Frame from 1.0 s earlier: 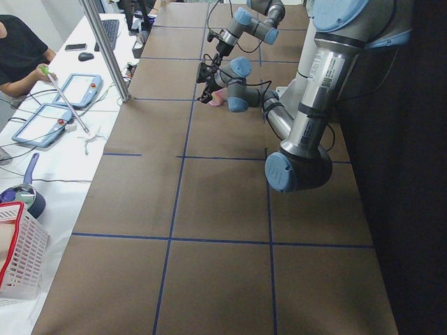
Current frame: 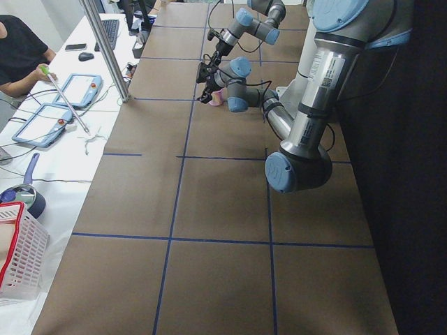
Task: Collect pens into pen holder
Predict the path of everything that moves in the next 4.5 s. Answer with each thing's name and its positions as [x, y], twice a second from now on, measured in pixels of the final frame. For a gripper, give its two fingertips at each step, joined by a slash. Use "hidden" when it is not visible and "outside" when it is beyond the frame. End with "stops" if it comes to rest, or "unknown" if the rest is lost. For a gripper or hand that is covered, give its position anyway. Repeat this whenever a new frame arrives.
robot's left gripper: [199, 99]/[201, 83] [194, 109]/[199, 94] [181, 136]/[188, 121] [171, 167]/[182, 150] [178, 202]/[191, 182] [204, 236]/[212, 212] [212, 237]/[216, 211] [212, 235]/[215, 209] [210, 233]/[213, 207] [208, 231]/[211, 205]
robot's right gripper: [208, 75]/[208, 69] [205, 60]/[206, 56] [200, 42]/[201, 37] [203, 22]/[203, 17] [210, 9]/[210, 5] [219, 2]/outside [222, 1]/outside stops

